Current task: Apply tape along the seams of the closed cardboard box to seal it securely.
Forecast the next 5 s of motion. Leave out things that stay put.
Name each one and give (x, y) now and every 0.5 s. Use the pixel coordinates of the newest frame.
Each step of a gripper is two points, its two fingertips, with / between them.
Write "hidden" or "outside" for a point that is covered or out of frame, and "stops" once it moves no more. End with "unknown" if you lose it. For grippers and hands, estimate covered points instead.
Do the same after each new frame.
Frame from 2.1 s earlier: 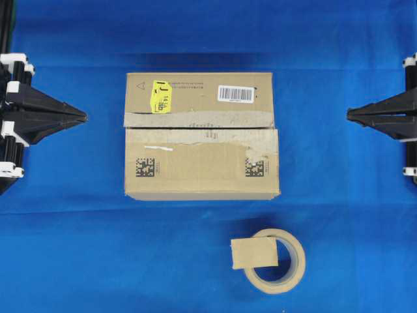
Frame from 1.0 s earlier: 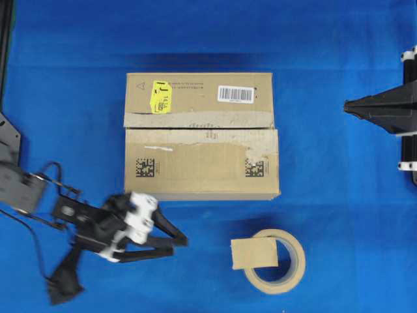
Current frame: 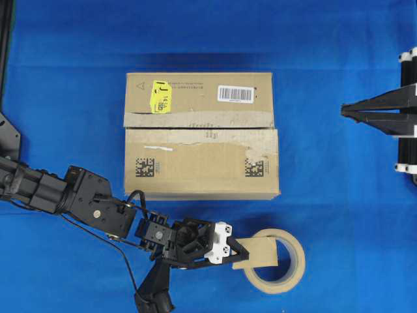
beige tape strip: (255, 252) (254, 252) (244, 242) (228, 224) (208, 154) (206, 140) (205, 127) (203, 126) (202, 126) stops
robot's left gripper: (251, 263)/(231, 266) (245, 259)/(240, 260) (240, 258)/(238, 259) (218, 231)/(216, 231) (198, 162)/(197, 162) (200, 128)/(199, 129) (197, 131)/(195, 132) (192, 131)/(190, 132) stops
robot's right gripper: (355, 120)/(354, 105) (352, 121)/(351, 106) (350, 122)/(349, 107) (353, 120)/(352, 105) (356, 118)/(355, 101) (342, 121)/(341, 105) (333, 123)/(332, 107) (302, 125)/(301, 110) (248, 141)/(247, 95) (221, 137)/(222, 102) (211, 142)/(214, 110)

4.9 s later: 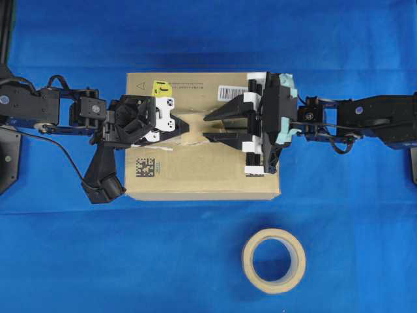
beige tape strip: (200, 128) (198, 127) (197, 127) (195, 127) stops
robot's left gripper: (190, 133)/(188, 134) (189, 133)/(187, 134) (189, 133)/(185, 135) (200, 120)/(180, 128) (197, 122)/(176, 131) (192, 123)/(170, 131) (189, 124)/(167, 132) (184, 119)/(162, 128) (179, 111)/(166, 136) (190, 119)/(190, 122) (197, 123)/(196, 126)
robot's right gripper: (211, 142)/(213, 110) (212, 139)/(215, 110) (212, 138)/(216, 109) (212, 138)/(216, 109) (214, 138)/(219, 111) (214, 139)/(220, 112) (215, 141)/(220, 113) (215, 141)/(220, 113) (213, 138)/(217, 109) (211, 112)/(214, 97) (192, 113)/(194, 101)

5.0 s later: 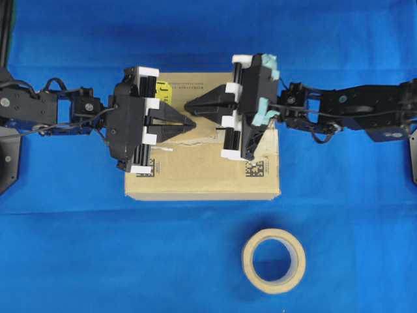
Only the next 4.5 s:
robot's left gripper: (197, 123)/(196, 126) (185, 122)/(185, 124) (171, 125)/(171, 127) (183, 114)/(184, 117) (199, 134)/(199, 137) (180, 140)/(180, 143) (170, 142)/(170, 144) (164, 134)/(164, 136) (111, 126)/(111, 129) (86, 133)/(86, 136)
robot's right gripper: (192, 113)/(194, 101) (197, 125)/(199, 115) (222, 127)/(224, 116) (214, 114)/(216, 103) (191, 119)/(193, 108) (197, 136)/(199, 126) (218, 142)/(220, 132) (233, 130)/(235, 119) (299, 126)/(299, 113) (327, 135)/(327, 123)

